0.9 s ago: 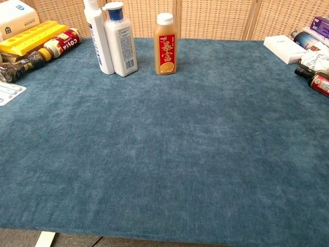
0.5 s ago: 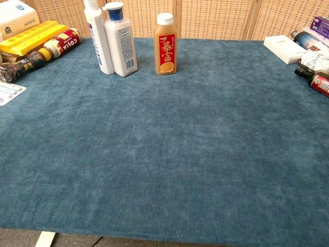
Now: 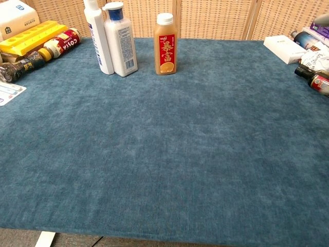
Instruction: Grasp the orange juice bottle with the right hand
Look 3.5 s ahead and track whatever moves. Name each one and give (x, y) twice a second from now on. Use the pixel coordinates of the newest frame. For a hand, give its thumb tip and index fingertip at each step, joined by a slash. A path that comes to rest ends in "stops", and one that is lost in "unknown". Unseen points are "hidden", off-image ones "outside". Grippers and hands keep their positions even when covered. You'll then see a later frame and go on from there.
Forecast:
orange juice bottle: (166, 45) (166, 45) (166, 45) (166, 45) (166, 45) (164, 46) (160, 50) (168, 47)
right robot hand: (320, 92)/(315, 21) (254, 74)/(253, 23) (224, 57)/(232, 23) (191, 57)/(204, 34) (165, 50)/(184, 28) (147, 45)/(169, 25) (149, 46)/(165, 31) (157, 40)/(173, 26)

